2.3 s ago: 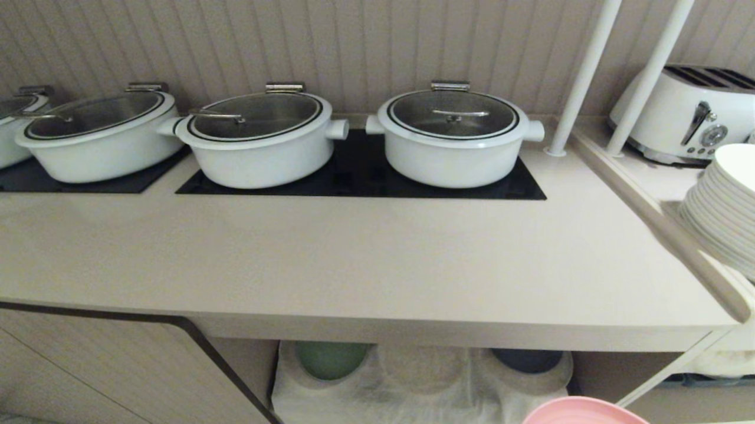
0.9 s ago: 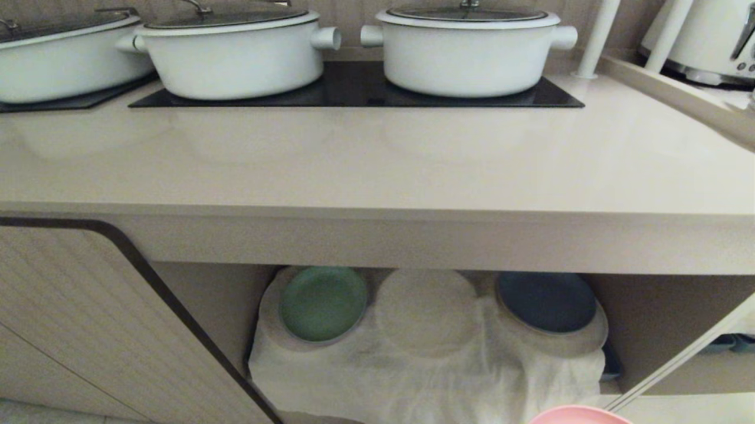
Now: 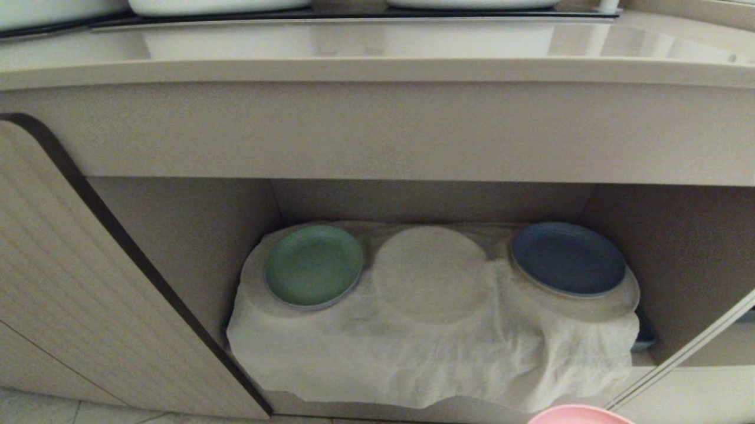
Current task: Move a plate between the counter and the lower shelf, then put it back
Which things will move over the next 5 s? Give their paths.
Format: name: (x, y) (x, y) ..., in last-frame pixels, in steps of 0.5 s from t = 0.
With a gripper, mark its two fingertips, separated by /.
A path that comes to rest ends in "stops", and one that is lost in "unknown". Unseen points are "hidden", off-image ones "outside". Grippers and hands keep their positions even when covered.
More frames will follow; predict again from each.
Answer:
pink plate: (582, 422) (579, 421) (576, 420) (569, 415) (553, 404) (529, 375) (506, 346) (488, 320) (473, 299) (462, 288) (451, 279)
robot's right gripper: outside outside outside outside outside (596, 401)/(600, 403) (564, 362)/(567, 364) (542, 341)/(545, 343) (524, 315)/(526, 317) (509, 307)/(511, 309) (498, 300)/(501, 302)

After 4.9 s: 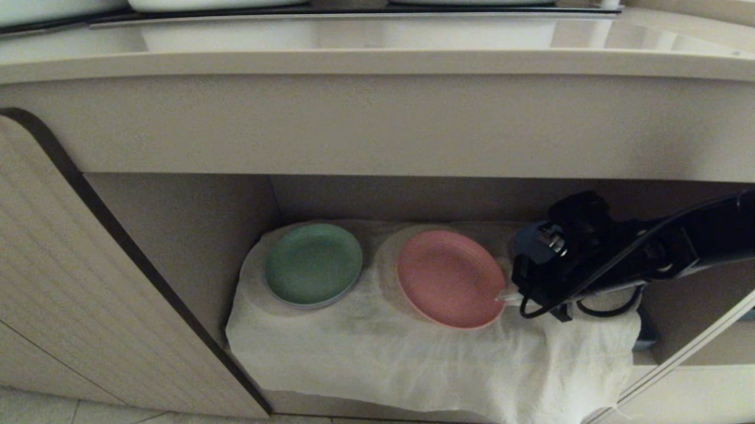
robot's right gripper: (499, 300)/(501, 302) (494, 298)/(497, 300) (491, 292)/(493, 294) (488, 288)/(491, 290) (486, 286)/(488, 287) (488, 292)/(490, 294) (489, 300)/(491, 302) (491, 303)/(493, 304) (498, 308)/(501, 310) (499, 300)/(501, 302) (491, 295)/(494, 297)

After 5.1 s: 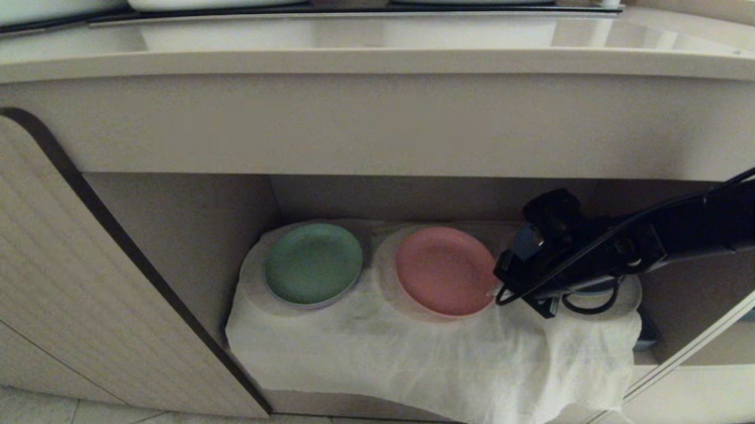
robot's right gripper: (491, 295)/(493, 297) (490, 297)/(493, 299) (489, 298)/(492, 300) (482, 293)/(497, 305) (475, 287)/(508, 313) (480, 288)/(522, 321) (492, 302)/(541, 337) (522, 325)/(566, 357) (577, 369)/(579, 370) outside (709, 415)/(711, 415)

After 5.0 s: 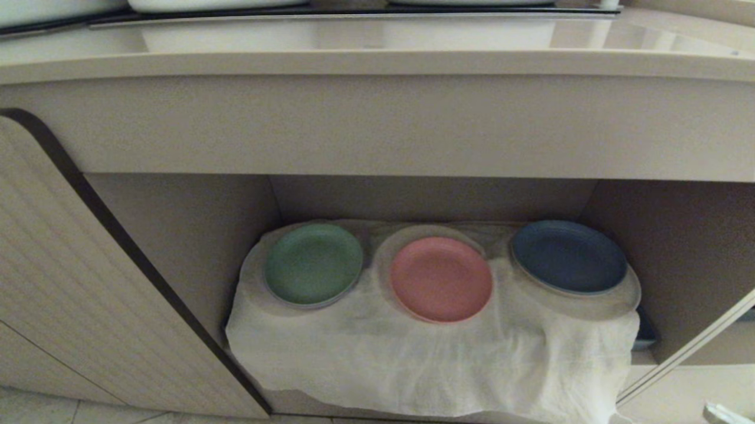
robot's right gripper: (709, 415)/(711, 415) outside outside outside outside outside outside outside outside (542, 422)/(543, 421) (497, 378)/(499, 378)

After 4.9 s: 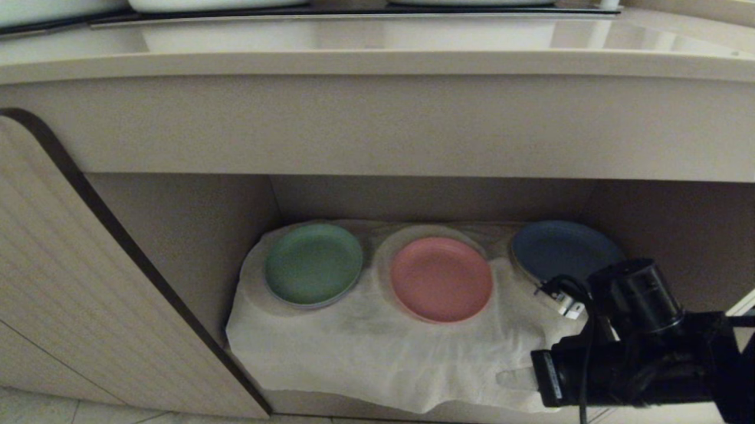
robot's right gripper: (499, 381)/(500, 381) (492, 357)/(494, 357) (489, 336)/(490, 337) (468, 315)/(490, 324) (457, 301)/(492, 319) (451, 289)/(490, 310) (448, 285)/(488, 307) (450, 286)/(491, 310) (450, 285)/(492, 309) (448, 278)/(489, 303) (446, 273)/(487, 298)

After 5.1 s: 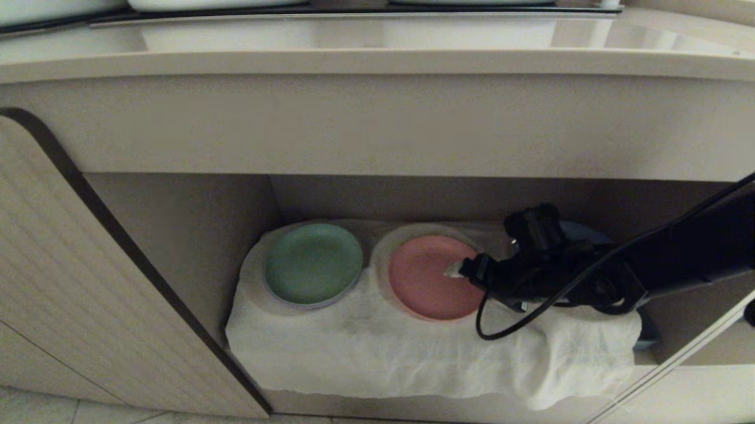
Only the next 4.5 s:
robot's right gripper: (446, 274)/(487, 299) (446, 279)/(488, 301) (447, 287)/(491, 307) (444, 299)/(490, 318) (447, 298)/(494, 316) (456, 301)/(506, 318) (452, 302)/(505, 311) (443, 297)/(495, 303) stops

